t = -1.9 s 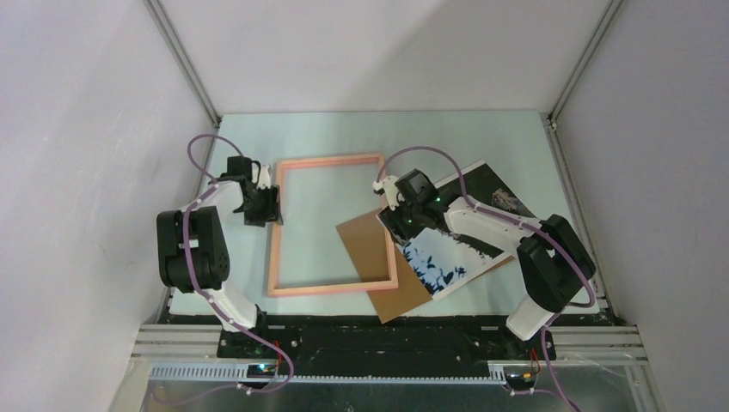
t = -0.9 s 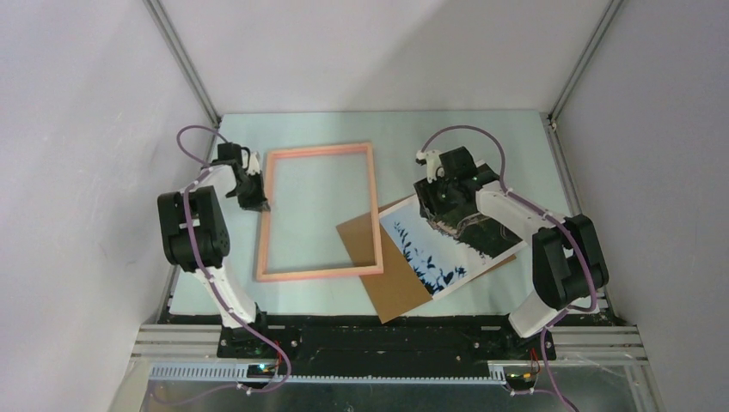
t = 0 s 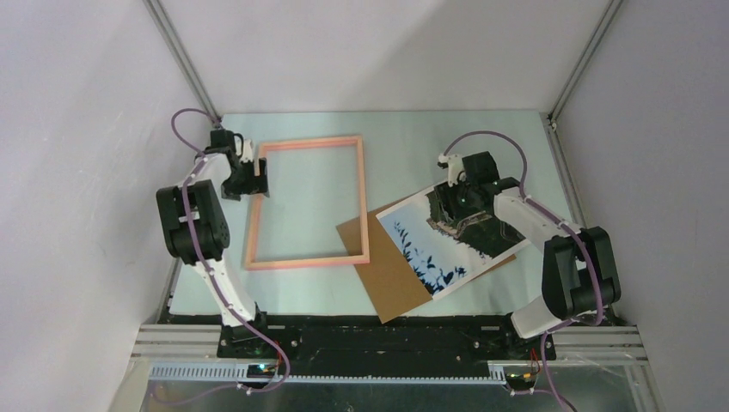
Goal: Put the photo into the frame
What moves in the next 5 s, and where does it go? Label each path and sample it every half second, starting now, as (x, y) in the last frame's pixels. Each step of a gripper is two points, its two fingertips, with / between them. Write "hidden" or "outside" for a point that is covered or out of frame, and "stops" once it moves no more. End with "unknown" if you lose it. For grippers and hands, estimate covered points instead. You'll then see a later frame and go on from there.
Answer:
robot's left gripper: (241, 199)/(267, 195) (299, 170)/(325, 173) (365, 165)/(388, 173) (383, 191)/(403, 198) (379, 210)/(397, 216) (383, 219)/(397, 224) (380, 212)/(397, 220) (380, 208)/(397, 216) (384, 213)/(399, 221) (383, 213)/(399, 220) (379, 206)/(398, 217)
robot's right gripper: (441, 218)/(456, 211) (441, 226)/(460, 215) (441, 232)/(461, 220) (444, 242)/(463, 230) (446, 234)/(465, 222) (445, 232)/(464, 221) (444, 232)/(463, 221) (443, 233)/(462, 222) (442, 234)/(461, 223) (444, 234)/(463, 223) (487, 208)/(516, 204)

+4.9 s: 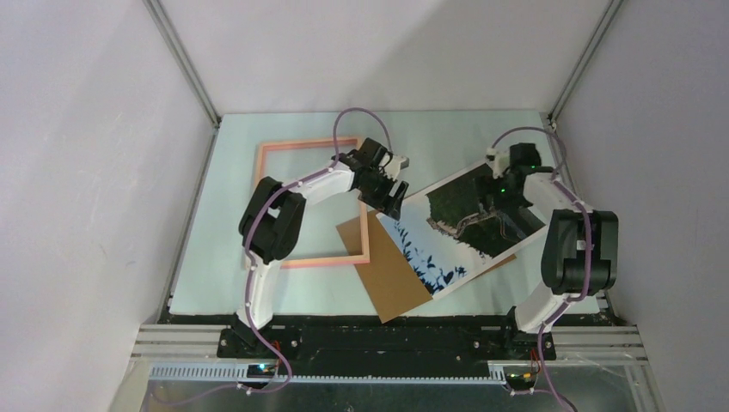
robot's left gripper: (380, 208)/(398, 218) (374, 208)/(393, 223) (384, 240)/(399, 260) (391, 240)/(405, 260) (394, 239)/(408, 258) stops
robot's right gripper: (480, 213)/(509, 207) (506, 200)/(533, 198) (509, 198)/(533, 199) (507, 195)/(528, 197) (506, 202)/(526, 203) (511, 217)/(528, 219) (508, 223)/(523, 228) (501, 215)/(509, 223) (507, 215)/(521, 223) (537, 234)/(557, 242) (541, 252)/(559, 261)

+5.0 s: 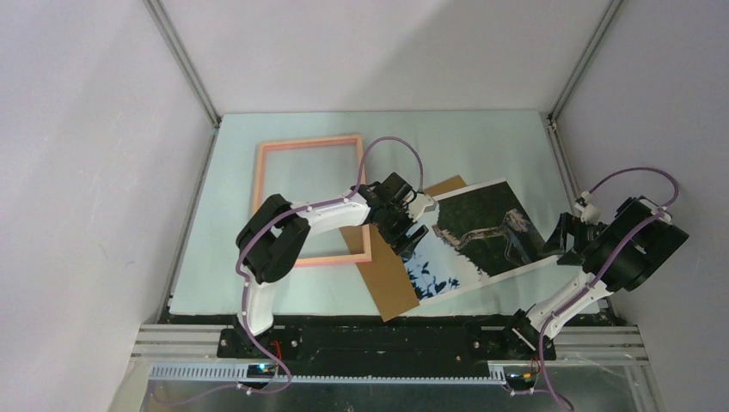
landscape photo with white back: (468, 237) (468, 237) (468, 236) (469, 230) (464, 211) (449, 194) (436, 191) (423, 189) (412, 185) (407, 182) (404, 182)
robot's left gripper: (396, 238)/(411, 257) (396, 238)/(411, 257) (396, 238)/(411, 257) (395, 236)/(411, 257) (388, 205)/(407, 224) (385, 150)/(409, 158) (361, 125)/(382, 118) (336, 147)/(355, 132) (340, 172)/(357, 155) (359, 192)/(374, 173) (364, 190)/(378, 171)
robot's right gripper: (540, 253)/(558, 262) (535, 246)/(548, 257) (532, 239)/(538, 246) (535, 232)/(535, 232) (521, 203)/(521, 203) (488, 168)/(488, 168) (484, 98)/(484, 98) (439, 205)/(439, 205) (432, 221)/(432, 221) (425, 215)/(425, 215) (425, 217)/(425, 217)

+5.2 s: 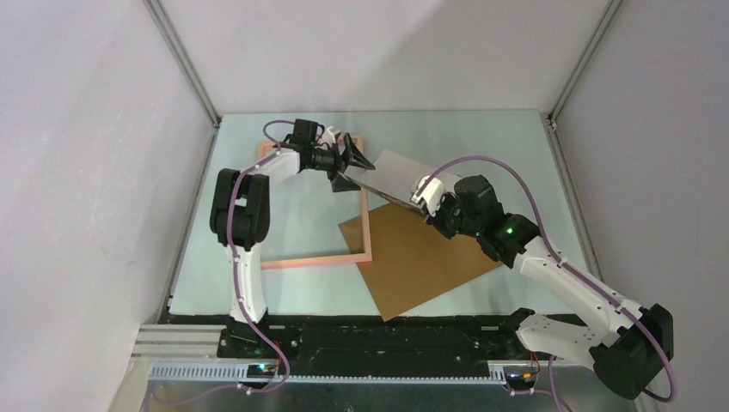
landscape photo with white back: (402, 182) (401, 182) (403, 185) (401, 185) (394, 198) (359, 189) (315, 194) (310, 197) stops
robot's left gripper: (361, 187)/(374, 168) (364, 189)/(377, 170) (377, 187)/(381, 178) (371, 183)/(372, 181) (367, 184)/(367, 184) (334, 177)/(334, 177) (279, 195)/(279, 195) (274, 200)/(274, 200) stops
robot's right gripper: (427, 216)/(427, 216) (427, 215)/(427, 215) (428, 215)/(428, 215) (427, 220)/(434, 208) (424, 234)/(440, 207) (427, 227)/(446, 201) (419, 228)/(437, 204) stops

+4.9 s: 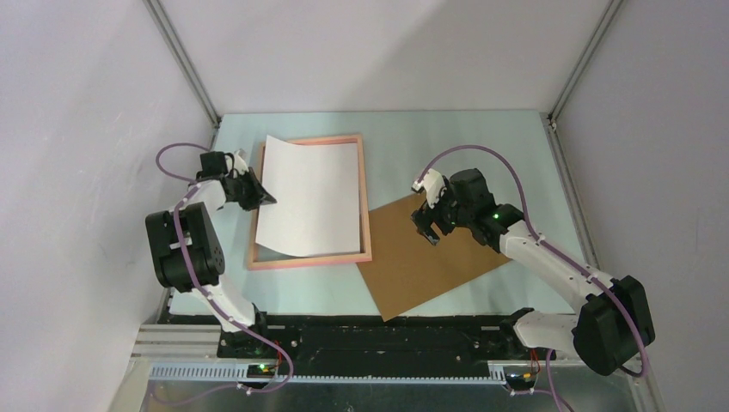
robot's left gripper: (275, 201)/(275, 201) (277, 207)/(277, 207) (275, 205)/(275, 205) (276, 202)/(276, 202) (276, 204)/(276, 204) (277, 205)/(277, 205) (272, 207)/(278, 204) (254, 207)/(276, 196) (248, 189)/(277, 182) (330, 191)/(354, 208) (370, 201)/(389, 223)
robot's right gripper: (418, 230)/(435, 207) (419, 231)/(436, 208) (419, 230)/(436, 207) (419, 230)/(436, 207) (419, 230)/(436, 207) (419, 230)/(436, 207) (419, 230)/(436, 207) (419, 230)/(437, 207) (429, 222)/(452, 201) (437, 240)/(457, 219) (453, 256)/(471, 236)

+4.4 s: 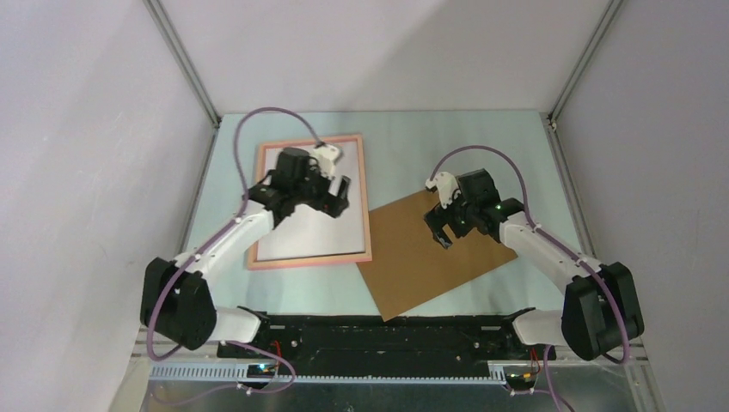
pink wooden picture frame: (310, 201) (310, 201) (309, 201) (304, 201) (299, 201) (291, 199) (285, 197) stops
landscape photo with white back: (310, 199) (310, 199) (310, 198) (305, 198) (300, 198) (292, 197) (286, 195) stops
robot's left gripper: (321, 189)/(347, 203) (368, 199)/(387, 221) (369, 212)/(386, 234) (366, 210)/(383, 233) (354, 207)/(370, 231) (331, 209)/(347, 234) (321, 209)/(339, 234) (357, 183)/(379, 203) (378, 193)/(399, 206) (383, 200)/(405, 210) (376, 210)/(397, 218)
robot's right gripper: (436, 238)/(457, 217) (450, 253)/(468, 233) (458, 253)/(475, 233) (461, 248)/(478, 230) (463, 246)/(479, 229) (466, 243)/(482, 225) (468, 239)/(485, 220) (474, 239)/(494, 221) (497, 267)/(517, 248) (503, 269)/(524, 250) (500, 243)/(522, 224)

